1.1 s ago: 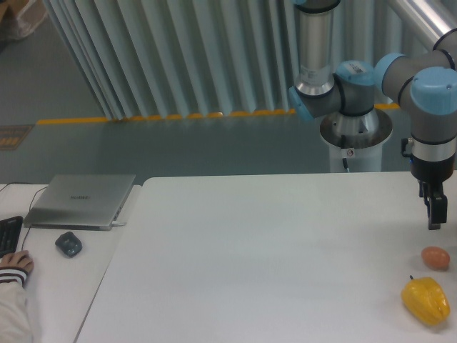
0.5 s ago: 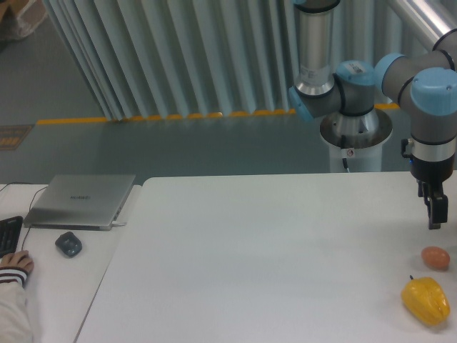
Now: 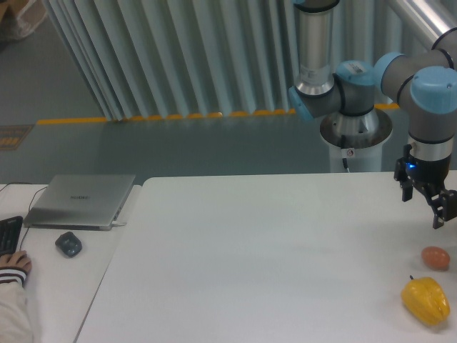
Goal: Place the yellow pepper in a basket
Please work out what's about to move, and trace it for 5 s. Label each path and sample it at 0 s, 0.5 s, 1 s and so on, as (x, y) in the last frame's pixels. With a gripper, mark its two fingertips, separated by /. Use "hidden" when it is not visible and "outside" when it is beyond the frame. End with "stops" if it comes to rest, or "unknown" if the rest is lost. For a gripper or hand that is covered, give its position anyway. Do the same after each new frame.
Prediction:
yellow bell pepper: (426, 301) (426, 301) (426, 301) (426, 301) (426, 301) (426, 301) (426, 301) (428, 300) (429, 300) (429, 281) hidden
gripper: (437, 225)/(408, 200) (436, 235)/(392, 223) (437, 243)/(391, 240) (448, 257)/(401, 261) (453, 272)/(410, 284) (446, 285)/(405, 299) (446, 288)/(406, 304) (448, 291)/(409, 306) (436, 299)/(425, 303) (434, 274)/(423, 278) outside

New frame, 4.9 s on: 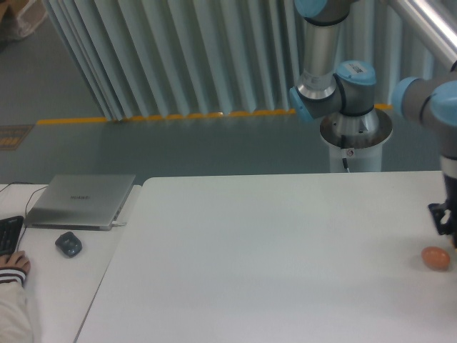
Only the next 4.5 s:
gripper: outside outside outside outside outside outside outside/(454, 194) outside outside (455, 218)/(451, 187)

